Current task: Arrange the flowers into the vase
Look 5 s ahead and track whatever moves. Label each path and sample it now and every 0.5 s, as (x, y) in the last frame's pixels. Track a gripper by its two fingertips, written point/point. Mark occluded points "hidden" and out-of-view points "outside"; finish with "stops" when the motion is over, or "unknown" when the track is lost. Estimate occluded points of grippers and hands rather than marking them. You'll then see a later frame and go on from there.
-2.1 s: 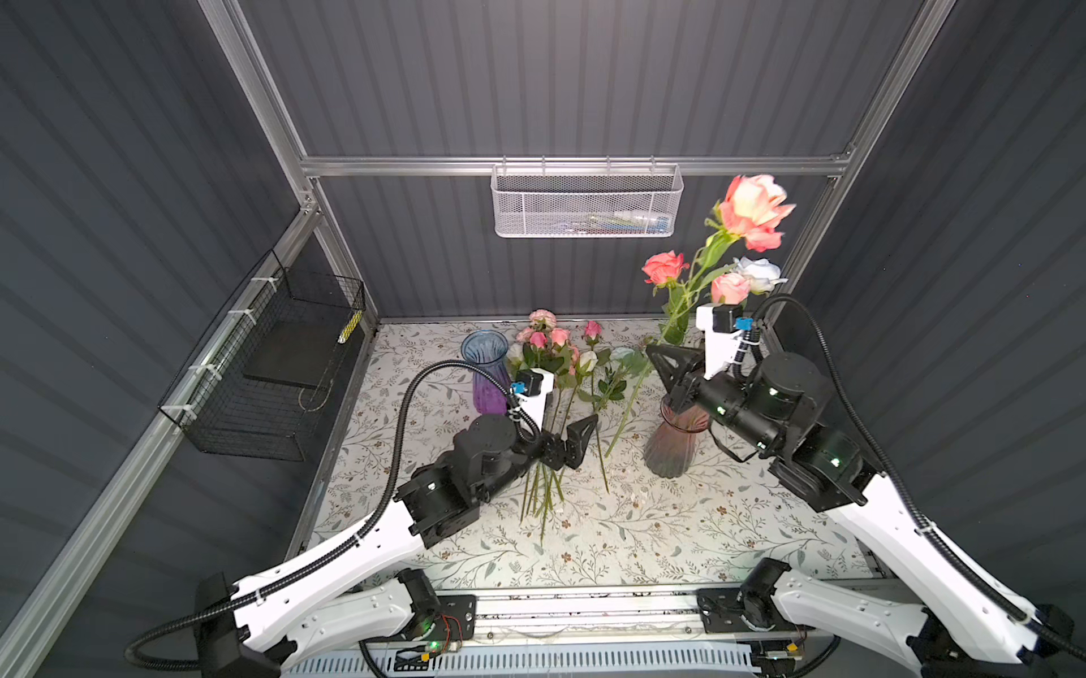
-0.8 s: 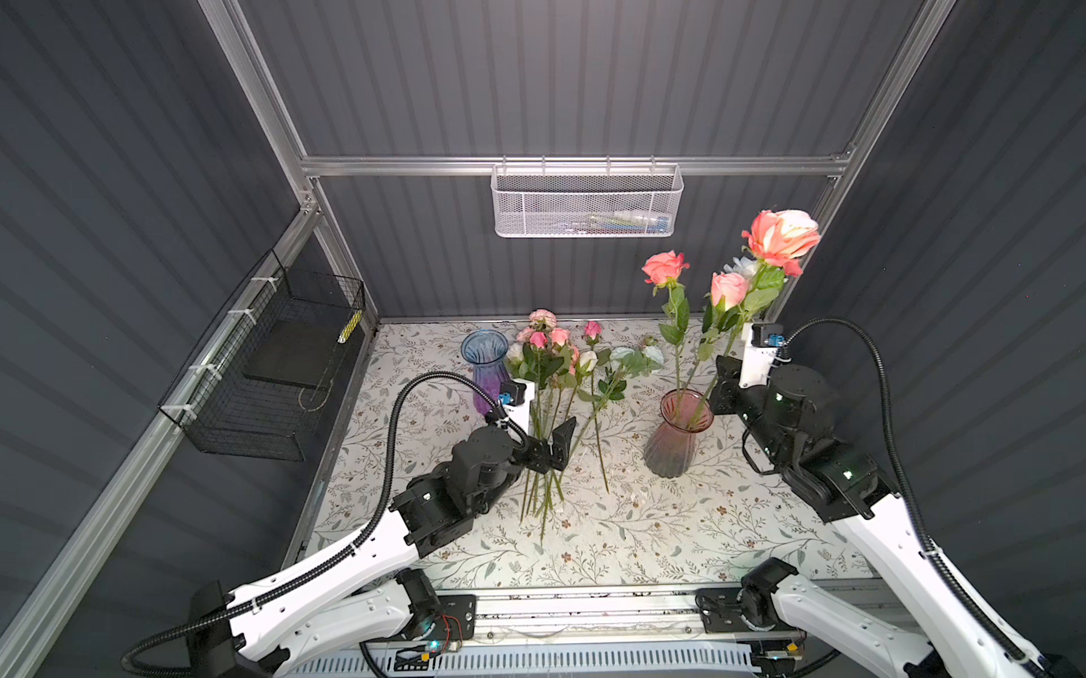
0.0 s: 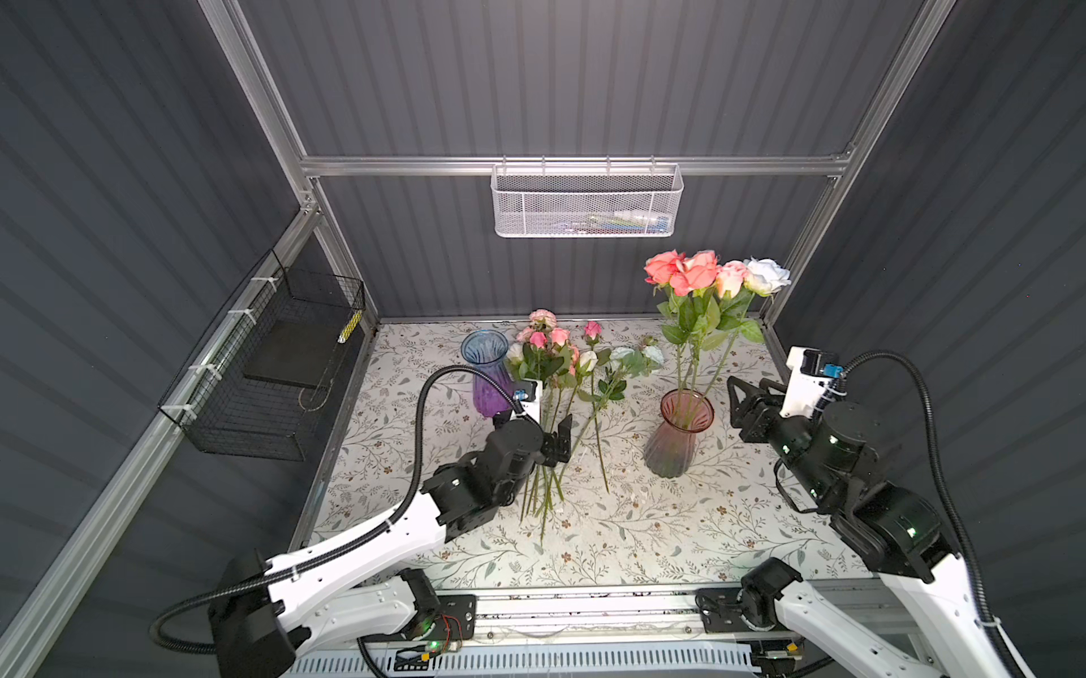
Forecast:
pale blue flower spray: (624, 371) (624, 371) (624, 371) (624, 371) (631, 359) (633, 329) (634, 298) (652, 264) (652, 264) (657, 263) (660, 253)
robot's left gripper: (527, 409)/(570, 418) (560, 415)/(581, 423) (578, 427)/(592, 437) (582, 431)/(584, 431) (590, 418)/(592, 419) (581, 406)/(583, 406) (572, 402)/(574, 403) (607, 401)/(609, 402) (612, 401)/(614, 402) (611, 400)/(613, 401) (578, 387)/(614, 409)
robot's right gripper: (729, 379)/(759, 381) (723, 411)/(751, 416) (731, 413)/(761, 420) (733, 415)/(764, 422) (736, 416)/(767, 423) (739, 410)/(770, 416) (666, 405)/(688, 401) (626, 402)/(644, 393) (610, 380)/(620, 376) (607, 370)/(609, 369) (611, 363)/(613, 363)

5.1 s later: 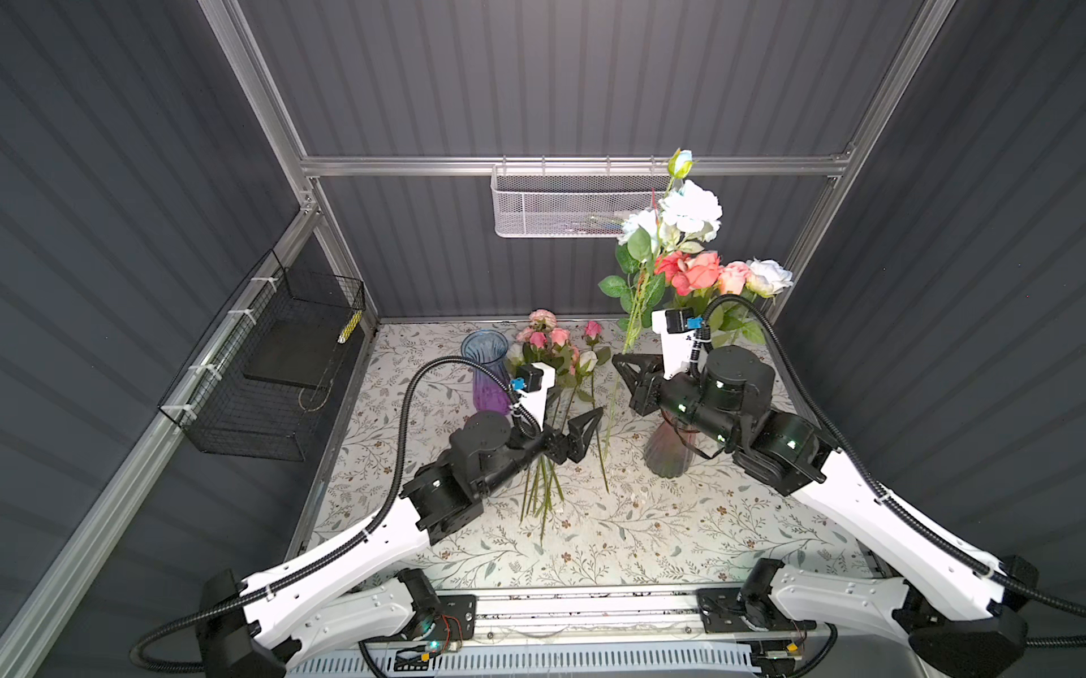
pale blue flower spray: (660, 251) (779, 237) (774, 271) (757, 314) (741, 339) stops
white rosebud stem: (574, 397) (574, 397) (574, 397) (574, 397) (574, 397) (574, 397) (574, 397) (576, 397) (583, 390) (586, 358) (589, 311)
bright pink rosebud stem: (596, 383) (596, 383) (596, 383) (596, 383) (596, 383) (596, 383) (596, 383) (598, 384) (610, 386) (623, 388) (623, 388)
robot's left gripper: (562, 390)/(601, 411) (518, 403)/(562, 418) (522, 404)/(566, 417) (521, 403)/(565, 415) (528, 405)/(571, 416) (552, 408)/(583, 413) (557, 421)/(571, 425) (559, 429)/(569, 433) (570, 431)/(571, 431) (579, 400)/(581, 400) (579, 365)/(580, 365)
robot's right gripper: (615, 358)/(617, 357) (706, 326)/(710, 326) (724, 349)/(727, 349) (707, 372)/(716, 372) (699, 394)/(724, 395) (724, 410)/(738, 411) (725, 424)/(736, 425) (718, 427)/(728, 428) (719, 426)/(732, 428) (727, 425)/(742, 427) (727, 425)/(754, 432)

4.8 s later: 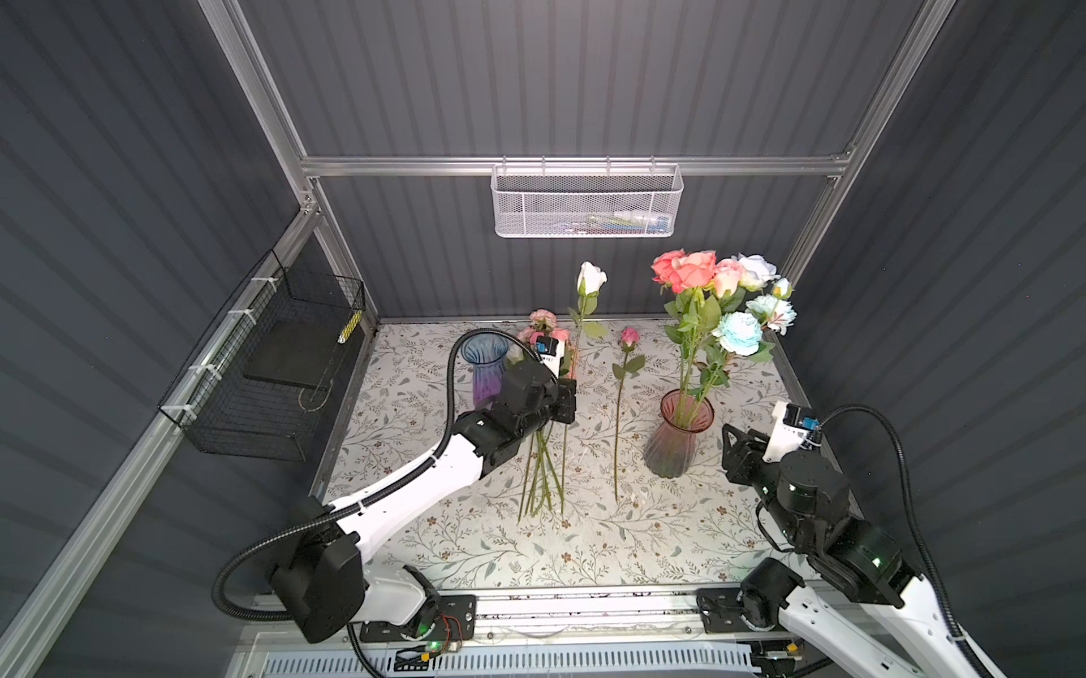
white rosebud stem: (582, 332) (599, 279) (642, 249) (682, 223) (697, 260) (703, 335) (664, 351) (633, 350) stops
robot's left gripper: (574, 383)/(575, 383) (589, 347)/(591, 347) (654, 310)/(656, 311) (682, 287)/(684, 289) (686, 309)/(687, 310) (693, 366)/(700, 372) (667, 376)/(696, 397) (649, 382)/(685, 411) (607, 420)/(630, 442) (600, 460)/(623, 475) (599, 428)/(621, 437)
robot's right gripper: (724, 426)/(748, 431) (734, 423)/(762, 433) (743, 422)/(772, 434) (744, 421)/(774, 433) (744, 424)/(773, 436) (741, 425)/(772, 437) (740, 426)/(770, 438) (737, 425)/(768, 437) (737, 425)/(769, 437) (729, 426)/(759, 438) (701, 422)/(729, 433)

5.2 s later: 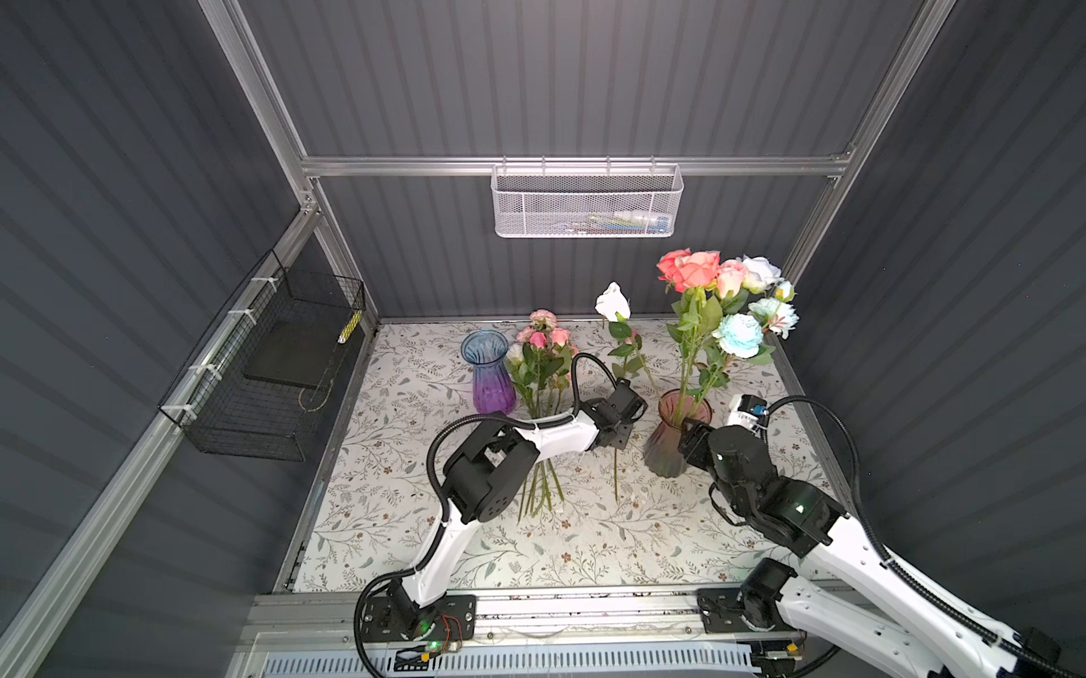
large peach rose: (697, 312) (711, 319) (648, 331) stops
pale blue flower spray: (740, 346) (752, 361) (701, 342) (699, 339) (691, 336) stops
white rosebud stem: (633, 346) (641, 346) (618, 402) (619, 395) stops
bright pink rosebud stem: (623, 388) (623, 388) (623, 388) (619, 388) (613, 390) (590, 391) stops
coral rose: (679, 314) (697, 317) (630, 332) stops
pale pink rose: (716, 317) (730, 329) (669, 327) stops
bluish-white open rose: (740, 308) (755, 322) (680, 308) (679, 307) (669, 305) stops
robot's left gripper: (601, 423)/(622, 432) (600, 424)/(621, 433) (597, 424)/(617, 432) (596, 424)/(617, 433) (592, 422)/(611, 430) (565, 442)/(566, 443) (559, 445)/(580, 452) (566, 410)/(579, 414) (579, 413)/(580, 414) (580, 396)/(580, 396) (579, 404)/(590, 406)
robot's right gripper: (685, 422)/(712, 434) (688, 430)/(715, 441) (690, 431)/(718, 442) (692, 427)/(724, 438) (699, 412)/(733, 421) (746, 400)/(784, 412) (751, 403)/(791, 416) (758, 414)/(797, 427) (758, 418)/(797, 432) (756, 418)/(794, 433) (745, 420)/(783, 433)

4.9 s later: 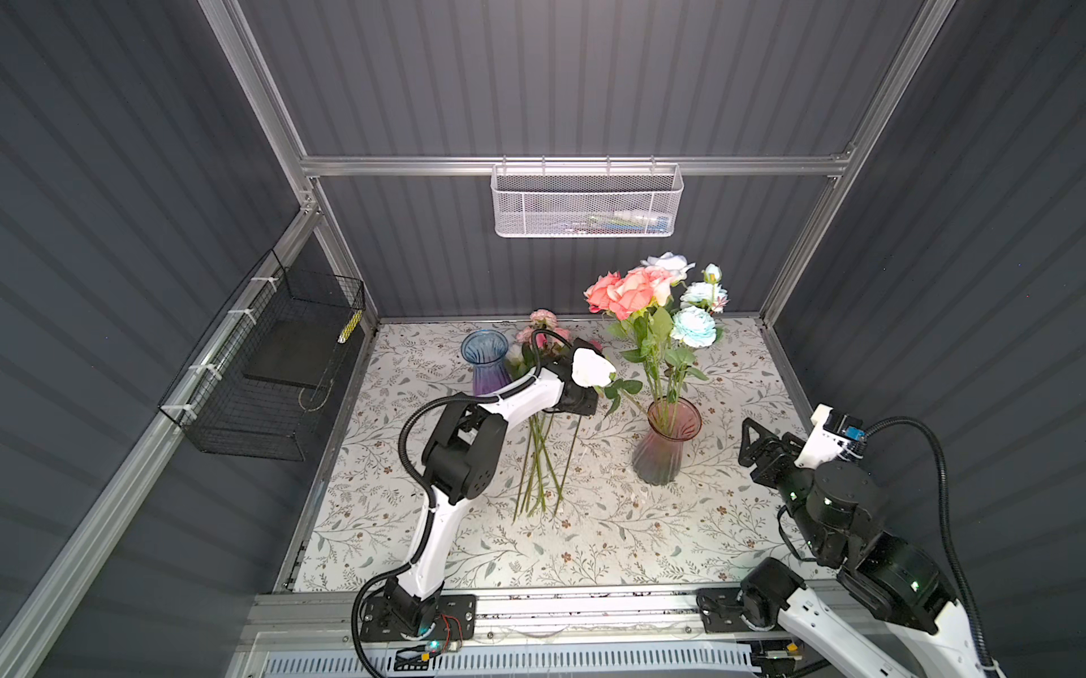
bright pink rosebud stem: (582, 395) (584, 392) (587, 383) (572, 345) (513, 273) (533, 226) (634, 275) (698, 272) (738, 234) (737, 275) (712, 335)
robot's left gripper: (579, 405)/(590, 407) (585, 396)/(587, 396) (591, 387)/(592, 387) (577, 355)/(579, 355) (515, 304)/(518, 304) (531, 261)/(533, 262) (620, 338)/(622, 339) (696, 302)/(697, 303) (725, 270)/(727, 271) (726, 298)/(727, 300) (711, 318)/(729, 330)
robot's right gripper: (746, 420)/(783, 433) (744, 422)/(782, 435) (749, 423)/(786, 436) (752, 425)/(789, 439) (743, 421)/(780, 431) (727, 409)/(764, 414) (721, 409)/(757, 412) (735, 404)/(773, 411) (752, 403)/(792, 412) stops

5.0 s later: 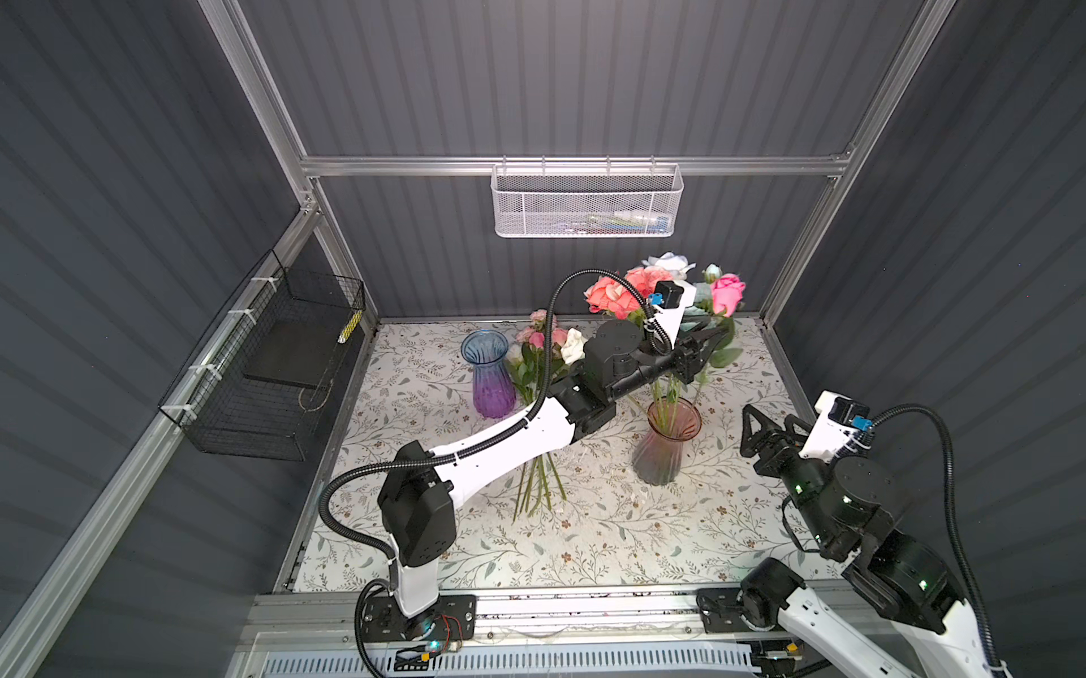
large peach rose: (645, 329) (645, 329) (645, 329) (645, 329) (644, 328) (643, 316) (659, 282) (670, 260) stops
pale blue flower spray: (691, 336) (691, 336) (691, 336) (691, 336) (689, 333) (690, 328) (707, 292) (716, 270) stops
white rosebud stem: (606, 373) (609, 378) (611, 381) (611, 381) (611, 380) (607, 358) (625, 320) (639, 283) stops
bright pink rosebud stem: (711, 336) (719, 332) (726, 329) (726, 329) (724, 326) (727, 324) (743, 293) (751, 273) stops
red glass vase: (665, 441) (665, 441) (665, 441) (664, 441) (662, 439) (659, 432) (669, 393) (677, 368) stops
coral rose: (626, 331) (626, 331) (626, 331) (626, 331) (625, 329) (629, 317) (647, 284) (660, 263) stops
pale pink rose: (662, 324) (662, 324) (662, 324) (662, 324) (661, 322) (661, 314) (678, 279) (690, 258) stops
bluish-white open rose: (669, 305) (669, 305) (669, 305) (669, 305) (669, 304) (673, 298) (690, 265) (702, 245) stops
robot's left gripper: (712, 319)/(728, 329) (719, 263)/(750, 286) (608, 252)/(650, 274) (454, 389)/(493, 392) (460, 408)/(498, 410) (455, 408)/(494, 410) (456, 409)/(495, 411) (449, 408)/(490, 410) (461, 398)/(505, 401) (430, 328)/(468, 321) (453, 346)/(476, 339)
robot's right gripper: (745, 406)/(785, 415) (731, 405)/(770, 414) (715, 414)/(747, 425) (687, 417)/(711, 427) (689, 414)/(697, 419) (684, 411)/(688, 413) (693, 374)/(697, 376) (703, 342)/(707, 345) (706, 334)/(726, 344) (741, 360)/(770, 374) (729, 385)/(758, 397)

